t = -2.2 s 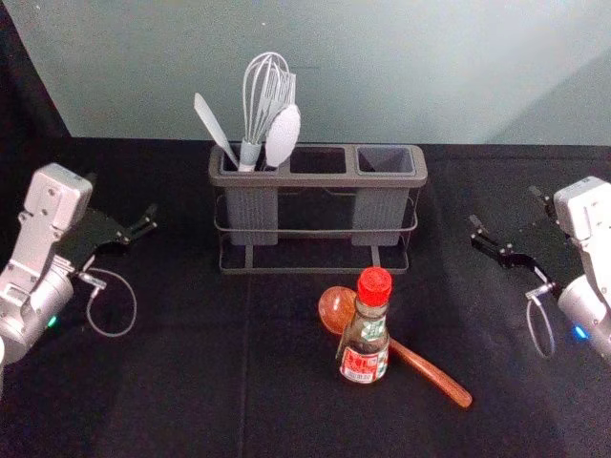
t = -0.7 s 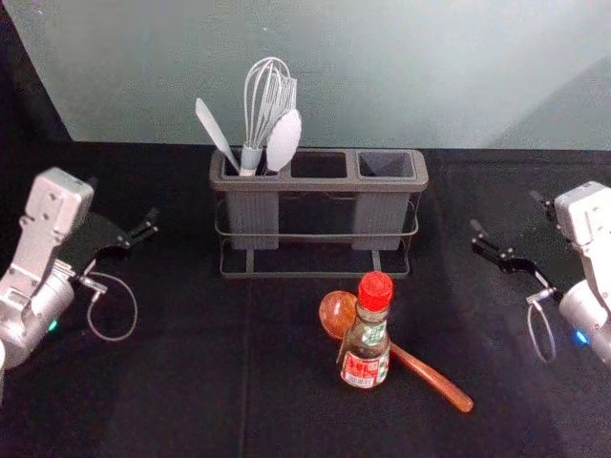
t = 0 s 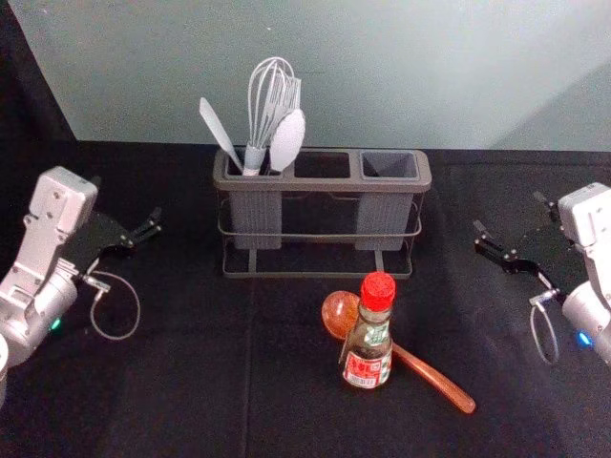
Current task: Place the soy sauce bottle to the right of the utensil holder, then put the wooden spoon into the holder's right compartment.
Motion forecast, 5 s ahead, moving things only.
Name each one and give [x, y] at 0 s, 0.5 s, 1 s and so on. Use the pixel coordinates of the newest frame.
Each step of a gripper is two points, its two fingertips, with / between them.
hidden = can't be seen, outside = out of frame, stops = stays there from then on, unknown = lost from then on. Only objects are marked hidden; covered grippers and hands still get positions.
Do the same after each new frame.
soy sauce bottle with red cap: [366, 331] [366, 331] [366, 331] [366, 331] [366, 331] [366, 331] [366, 331] [366, 331] [366, 331] [368, 329] [406, 296]
robot's right gripper: [477, 234]/[533, 205] [481, 243]/[537, 212] [475, 263]/[532, 227] [468, 279]/[525, 239] [439, 305]/[491, 261] [401, 323]/[449, 275] [364, 322]/[412, 274] [337, 316]/[384, 268] [339, 306]/[373, 273] [354, 292]/[373, 274] [392, 258]/[412, 240]

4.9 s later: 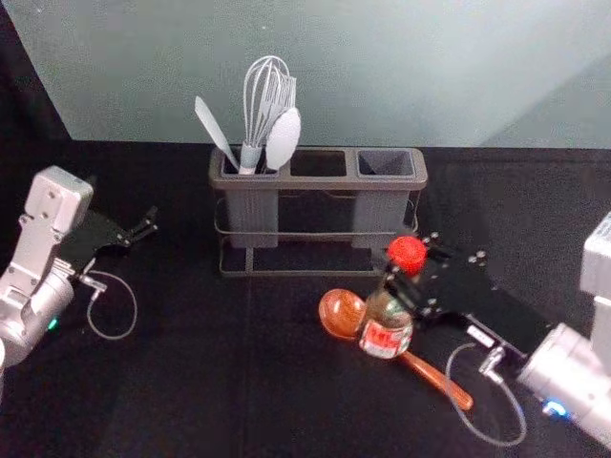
soy sauce bottle with red cap: [392, 302] [461, 273] [479, 249] [470, 235] [461, 220] [458, 216] [455, 214] [451, 215] stops
robot's right gripper: [380, 264]/[401, 245] [451, 237]/[472, 222] [471, 213]/[492, 201] [463, 194]/[483, 183] [457, 180]/[477, 171] [452, 176]/[472, 167] [448, 172]/[468, 163] [442, 173]/[472, 161] [443, 167]/[495, 145] [458, 165]/[512, 143] [459, 181]/[515, 154]

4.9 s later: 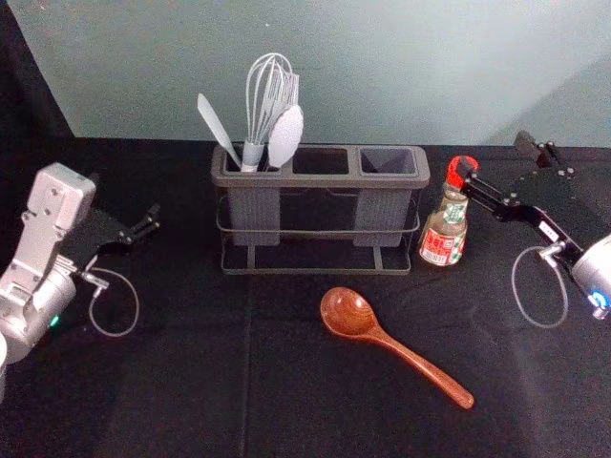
robot's right gripper: [461, 176]/[517, 150] [432, 210]/[489, 178] [386, 257]/[442, 221] [362, 283]/[416, 246] [360, 282]/[414, 247] [359, 283]/[414, 247] [354, 306]/[406, 268] [349, 328]/[398, 287] [338, 339]/[384, 299] [327, 346]/[372, 307] [323, 344]/[368, 306]

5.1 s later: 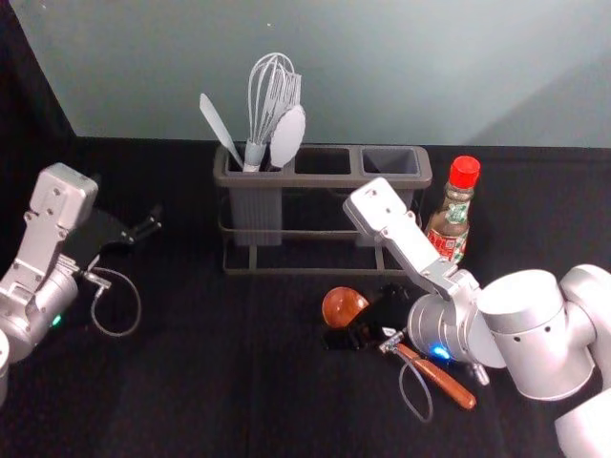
wooden spoon: [391, 345] [391, 345] [391, 345] [394, 344] [397, 343] [402, 338] [411, 322] [419, 296] [433, 271] [440, 265] [441, 265]
robot's right gripper: [323, 344]/[368, 307] [323, 347]/[367, 310] [323, 345]/[367, 308] [323, 347]/[366, 310] [327, 340]/[364, 309] [336, 330]/[374, 296] [344, 311]/[386, 276] [359, 272]/[406, 240] [388, 241]/[437, 214] [398, 237]/[446, 210] [398, 236]/[447, 210]

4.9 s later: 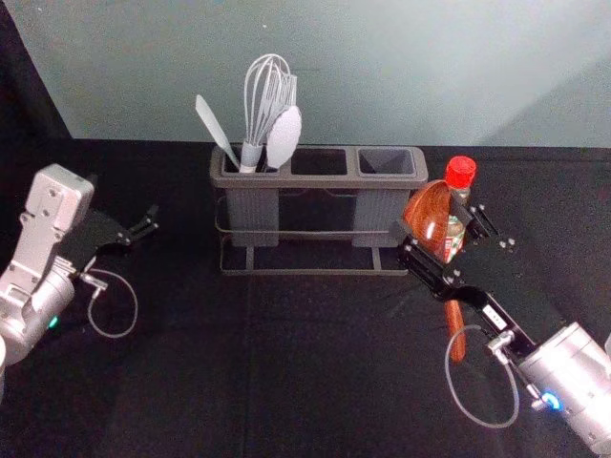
wooden spoon: [440, 265] [444, 265] [434, 206] [416, 117] [396, 78] [385, 62] [376, 63] [376, 81] [379, 96] [380, 114] [380, 133]
robot's right gripper: [398, 236]/[446, 210] [399, 236]/[447, 210] [391, 178]/[440, 150] [378, 81]/[423, 54] [360, 37]/[403, 13] [349, 21]/outside [343, 25]/[387, 4] [345, 47]/[388, 28] [353, 58]/[397, 40] [353, 80]/[396, 62] [354, 98]/[396, 82]

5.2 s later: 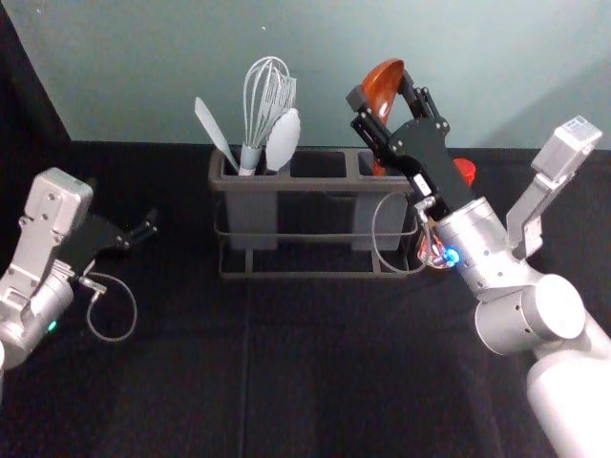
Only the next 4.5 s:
wooden spoon: [380, 141] [375, 157] [370, 165] stops
robot's right gripper: [357, 101]/[399, 85] [358, 106]/[406, 88] [368, 87]/[420, 68] [408, 62]/[463, 41] [470, 46]/[529, 25] [521, 54]/[589, 32] [551, 120]/outside [527, 189]/[587, 173] [517, 196]/[576, 178] [517, 198]/[575, 182]

